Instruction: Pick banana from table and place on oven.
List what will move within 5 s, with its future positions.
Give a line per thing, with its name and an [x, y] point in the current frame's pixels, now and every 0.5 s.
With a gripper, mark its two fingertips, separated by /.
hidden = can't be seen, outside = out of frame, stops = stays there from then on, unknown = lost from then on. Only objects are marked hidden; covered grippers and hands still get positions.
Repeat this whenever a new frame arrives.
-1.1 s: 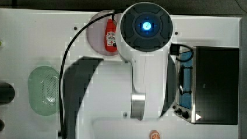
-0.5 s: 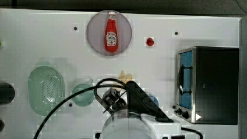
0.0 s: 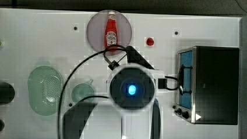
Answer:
peeled toy banana: hidden [123, 80] hidden hidden hidden hidden hidden [169, 67] [210, 78] [210, 79] [209, 79]
gripper: [135, 87]/[119, 70] [136, 89]/[125, 75] [130, 90]/[119, 79] [123, 90]/[114, 81] [121, 85]/[117, 81] [123, 85]/[119, 81] [127, 72]/[121, 66] [179, 77]/[174, 69] [219, 94]/[214, 87] [228, 96]/[217, 86] [231, 88]/[213, 74]

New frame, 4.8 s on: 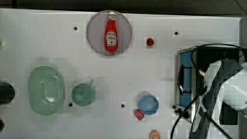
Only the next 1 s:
gripper: [234, 88]/[218, 74] [220, 87]/[201, 72] [169, 83]/[151, 62]

